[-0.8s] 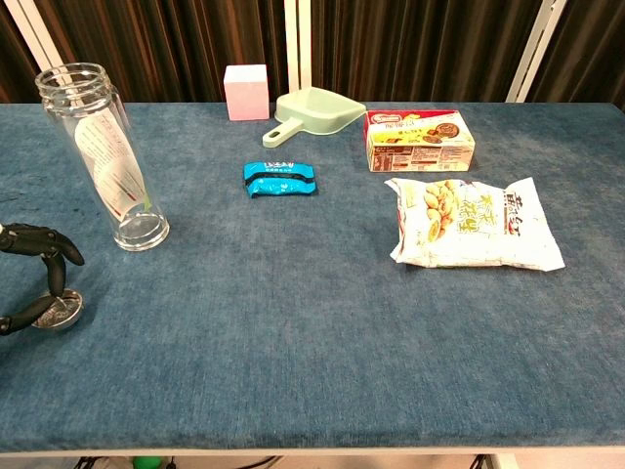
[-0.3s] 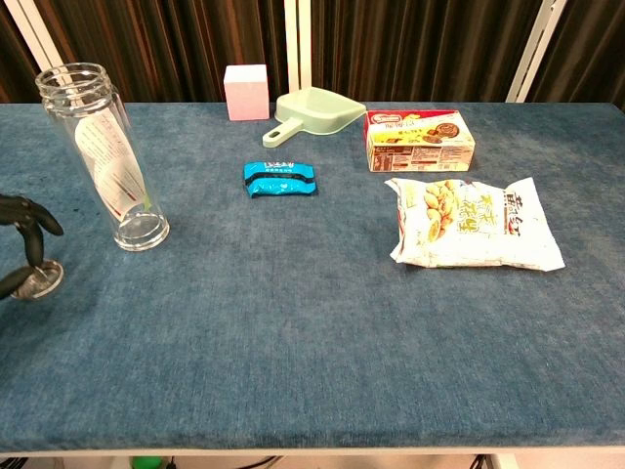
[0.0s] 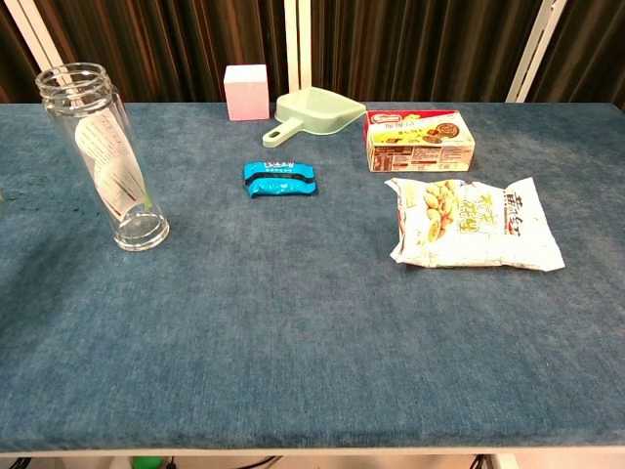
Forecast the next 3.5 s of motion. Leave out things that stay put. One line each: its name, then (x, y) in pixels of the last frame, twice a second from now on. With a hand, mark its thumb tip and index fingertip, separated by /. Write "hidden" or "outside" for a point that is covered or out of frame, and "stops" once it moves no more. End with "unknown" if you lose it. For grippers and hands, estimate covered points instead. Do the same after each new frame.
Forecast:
metal tea strainer: (0, 199) hidden (23, 23) (45, 52) (63, 75) (71, 79) (75, 84) (80, 94)
black robot hand: outside outside outside outside (54, 47)/(58, 46) (62, 50)/(66, 49) (62, 55)/(66, 54) (55, 52)/(79, 36)

